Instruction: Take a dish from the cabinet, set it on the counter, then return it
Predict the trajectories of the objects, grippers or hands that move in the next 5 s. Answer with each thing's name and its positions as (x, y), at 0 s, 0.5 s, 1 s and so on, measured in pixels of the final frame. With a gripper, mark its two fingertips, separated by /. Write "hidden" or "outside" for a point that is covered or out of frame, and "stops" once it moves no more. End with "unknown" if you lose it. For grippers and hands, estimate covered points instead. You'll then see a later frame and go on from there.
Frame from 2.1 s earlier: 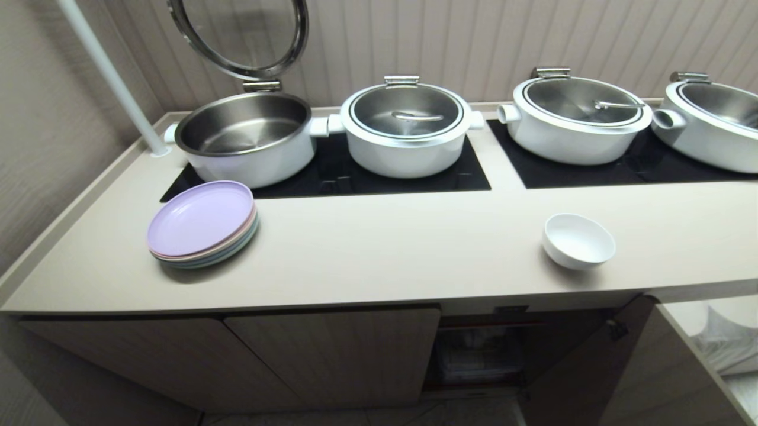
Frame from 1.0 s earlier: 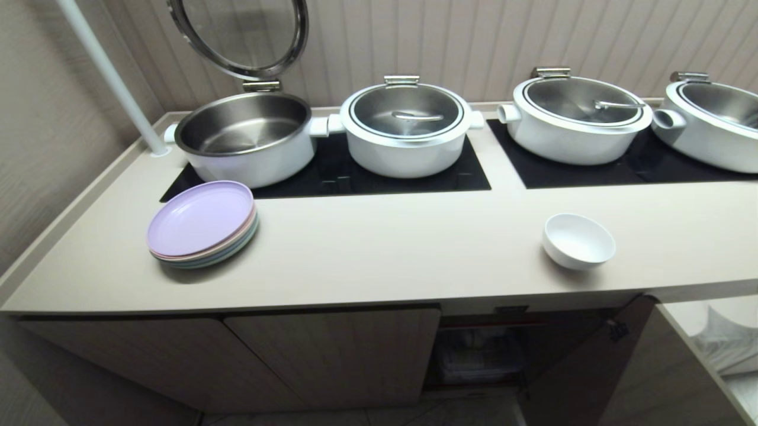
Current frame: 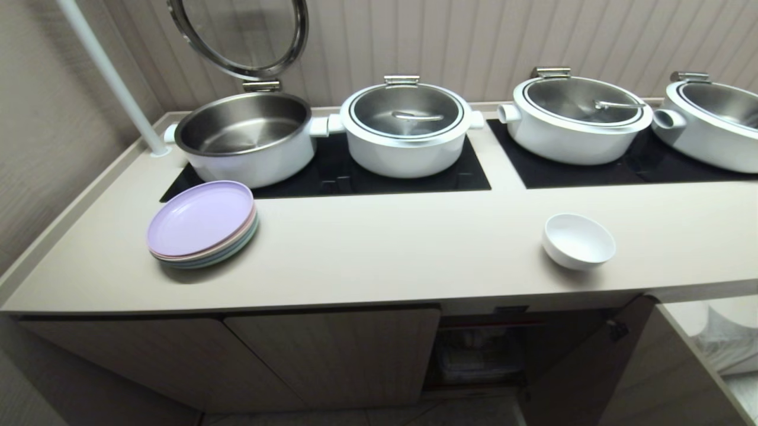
robot's right gripper: outside outside outside (727, 259)/(730, 259) (684, 236)/(687, 236) (658, 236)/(662, 237) (636, 239)/(672, 244) (623, 241)/(668, 241) (606, 246)/(651, 243) (588, 252)/(633, 248) (583, 243)/(631, 241)

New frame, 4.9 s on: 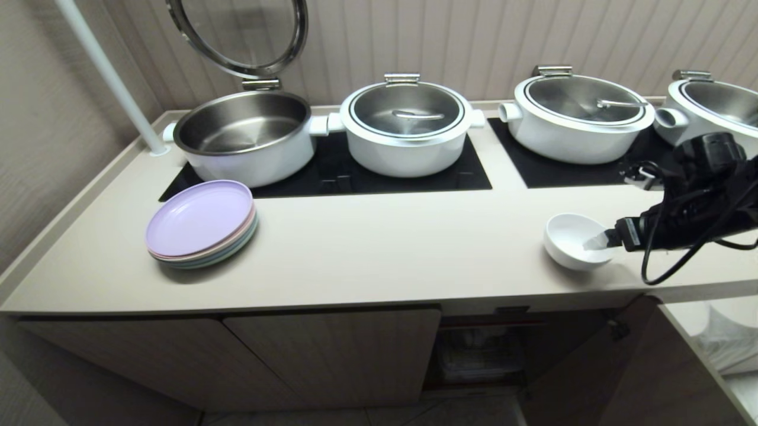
robot's right gripper: (586, 247)/(634, 245) (578, 241)/(626, 242) (572, 238)/(621, 242) (569, 239)/(618, 244) (567, 241)/(615, 246) (566, 243)/(615, 248) (565, 244)/(613, 248) (574, 244)/(602, 247) (583, 241)/(588, 242) (584, 245)/(589, 245) (587, 250)/(592, 251)

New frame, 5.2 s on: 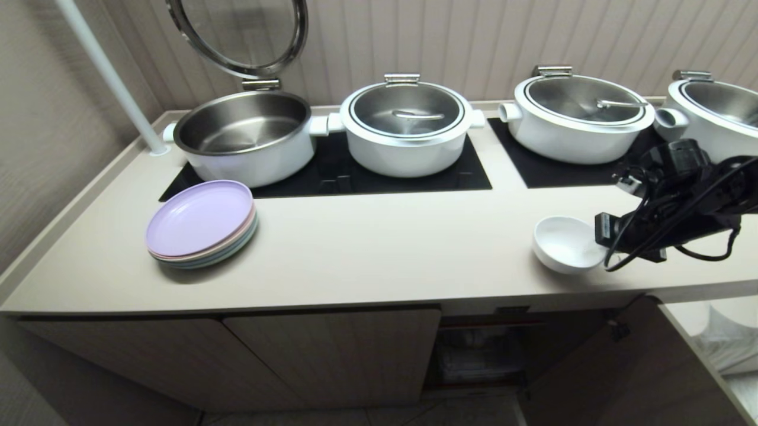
white bowl: (570, 245) (573, 249) (580, 252) (593, 256) (608, 270) (636, 313) (669, 359) (695, 396) (701, 417) (691, 424) (682, 425)
robot's right gripper: (588, 249)/(592, 250) (592, 254)/(597, 255) (597, 258)/(601, 259) (608, 261)/(612, 262) (626, 272)/(631, 273) (653, 308)/(658, 309) (693, 362)/(699, 363) (725, 395)/(732, 396) outside outside outside

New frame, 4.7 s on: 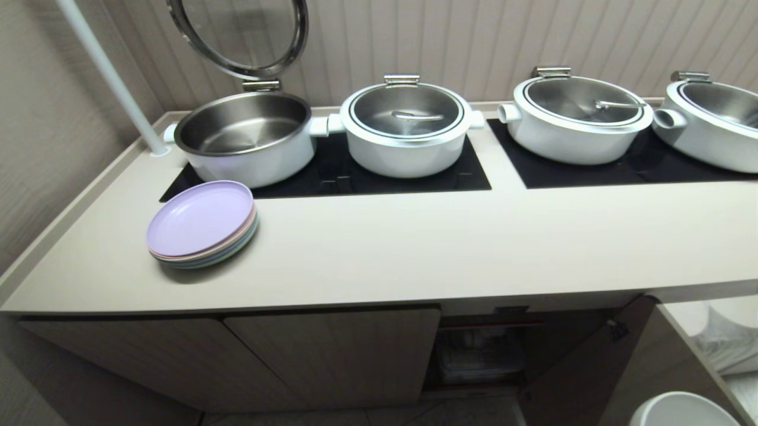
white bowl: (686, 425) (680, 425) (675, 425) stops

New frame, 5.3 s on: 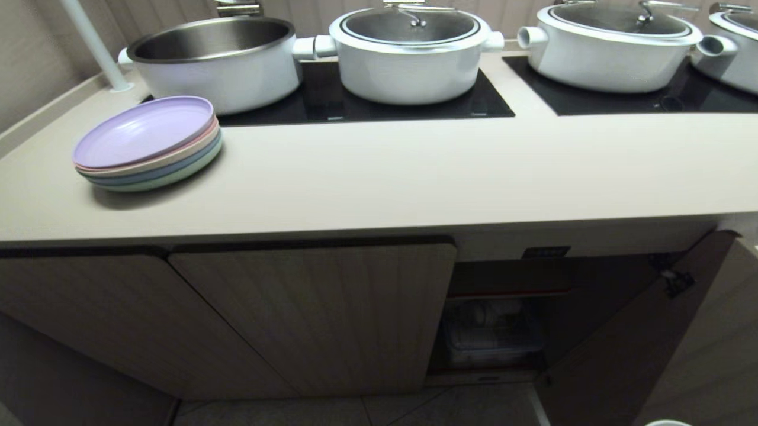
white bowl: (669, 425) (667, 425) (665, 425) hidden hidden hidden hidden hidden (663, 422) (653, 404) (633, 376)
robot's right gripper: outside outside outside outside outside outside outside outside outside (678, 411)/(684, 413) (653, 378)/(659, 379)

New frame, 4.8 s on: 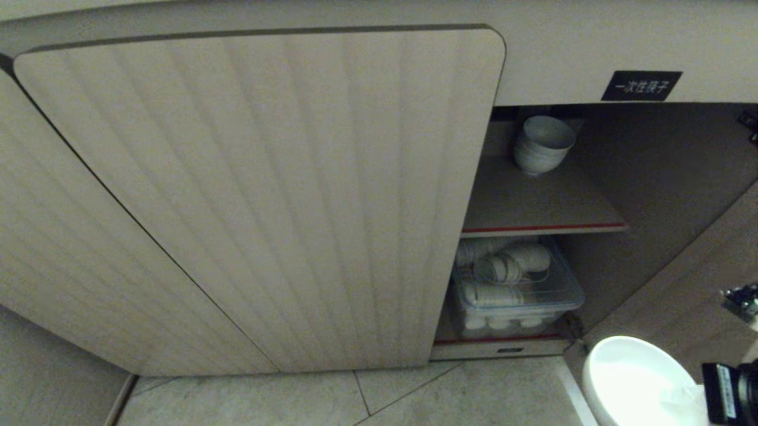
white bowl: (644, 388) (615, 357) (601, 325) (588, 299) (576, 276) (566, 254) (561, 238) (556, 228) (552, 218) (549, 213) (547, 208)
robot's right gripper: (667, 394)/(673, 396) (635, 361)/(641, 363) (621, 333)/(627, 335) (596, 301)/(602, 304) (589, 287)/(594, 290) (588, 269)/(593, 272) (584, 254)/(589, 257) (580, 243)/(584, 247) (574, 230)/(578, 233) (571, 226)/(575, 230) (568, 223)/(572, 226)

